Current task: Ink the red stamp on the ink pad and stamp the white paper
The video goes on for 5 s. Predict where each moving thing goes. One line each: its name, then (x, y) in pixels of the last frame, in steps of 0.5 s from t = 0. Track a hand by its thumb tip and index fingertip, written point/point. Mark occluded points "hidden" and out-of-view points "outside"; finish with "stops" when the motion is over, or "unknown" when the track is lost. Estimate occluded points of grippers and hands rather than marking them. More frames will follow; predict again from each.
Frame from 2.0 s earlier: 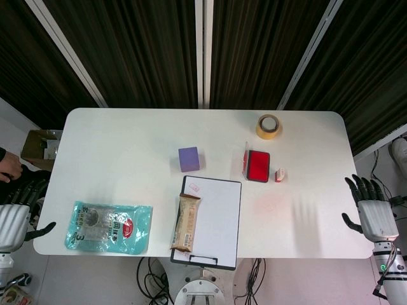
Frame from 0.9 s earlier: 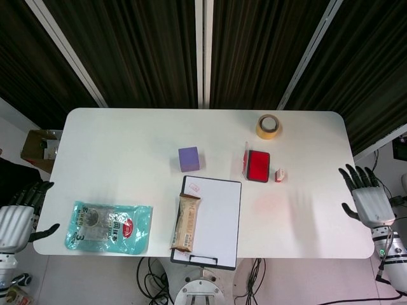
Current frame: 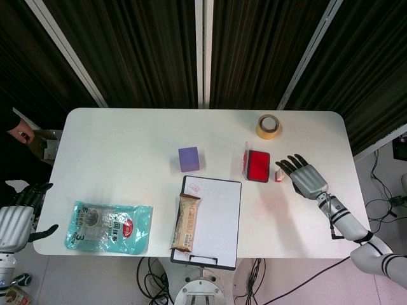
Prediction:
right robot hand: (293, 181)/(276, 163) (288, 182)/(271, 164) (290, 182)/(273, 164) (292, 178)/(277, 157) (295, 176)/(285, 155) (295, 181)/(288, 166) (289, 179)/(282, 167) (287, 179)/(280, 168) (285, 177)/(279, 168) (284, 177)/(279, 170) (279, 172)/(275, 165)
person's hand: (25, 142)/(30, 142) (31, 132)/(36, 132) (14, 158)/(19, 157) (13, 156)/(18, 156) (17, 154)/(22, 153) (15, 159)/(21, 157) (12, 160)/(17, 159) (15, 152)/(21, 151) (20, 149)/(26, 147) (4, 177)/(12, 175) (9, 157)/(14, 157)

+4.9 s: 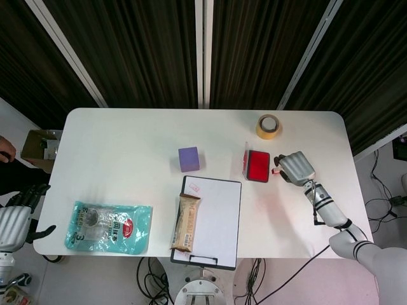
small red and white stamp: (279, 170) (266, 167) (262, 167) (260, 167) (260, 166) (261, 162) (256, 162) (232, 167) (216, 172) (209, 176) (205, 179)
left robot hand: (55, 226)/(50, 186) (54, 226)/(49, 186) (52, 227)/(47, 186) (50, 227)/(45, 187) (50, 227)/(45, 187) (52, 227)/(46, 186) (52, 228)/(46, 187) (52, 230)/(45, 189) stops
right robot hand: (281, 172)/(277, 165) (268, 171)/(264, 164) (264, 171)/(259, 164) (261, 171)/(257, 164) (261, 171)/(256, 163) (262, 166)/(257, 158) (258, 166)/(252, 158) (234, 171)/(228, 163) (217, 176)/(213, 168) (210, 180)/(205, 171) (206, 182)/(200, 173)
person's hand: (7, 161)/(12, 161) (17, 142)/(21, 143) (23, 147)/(28, 146) (10, 168)/(17, 165) (14, 159)/(20, 157) (22, 141)/(27, 141) (19, 152)/(24, 150) (8, 166)/(15, 164) (11, 159)/(17, 157) (23, 145)/(28, 143) (22, 148)/(27, 146)

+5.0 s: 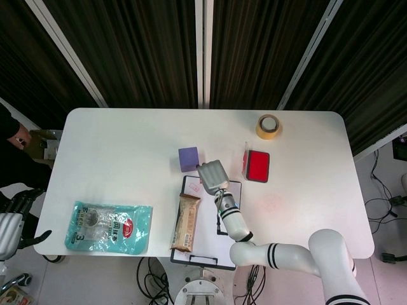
small red and white stamp: (205, 179) (202, 179) (203, 180) (203, 181) (204, 181) (204, 180) (210, 174) (245, 164) (283, 184) (277, 201) (273, 204)
left robot hand: (51, 231)/(43, 190) (49, 232)/(41, 191) (48, 232)/(41, 191) (48, 231)/(41, 191) (48, 231)/(40, 190) (48, 231)/(40, 190) (49, 231)/(42, 190) (57, 232)/(51, 191) (63, 231)/(59, 191) (61, 231)/(56, 191) (59, 232)/(54, 192)
right robot hand: (206, 182)/(200, 173) (202, 183)/(196, 175) (203, 184)/(198, 175) (203, 185)/(197, 177) (203, 186)/(197, 177) (203, 185)/(198, 177) (210, 178)/(204, 170) (245, 168)/(243, 159) (284, 188)/(282, 179) (278, 204)/(275, 196) (274, 207)/(271, 200)
person's hand: (22, 148)/(27, 146) (10, 162)/(15, 159) (13, 163)/(18, 159) (22, 153)/(27, 151) (20, 152)/(26, 150) (12, 162)/(18, 159) (9, 167)/(15, 165) (16, 153)/(22, 152) (17, 147)/(23, 146) (10, 167)/(17, 164) (9, 168)/(16, 165)

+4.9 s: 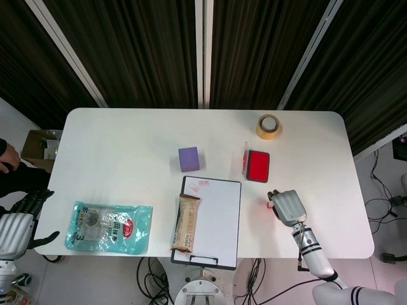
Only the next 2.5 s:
right robot hand: (274, 207)/(271, 200) (273, 208)/(270, 200) (273, 209)/(269, 201) (273, 210)/(268, 201) (277, 211)/(269, 194) (281, 211)/(269, 187)
person's hand: (7, 172)/(15, 169) (15, 152)/(24, 149) (19, 148)/(26, 143) (13, 156)/(20, 151) (13, 154)/(21, 149) (17, 149)/(24, 144)

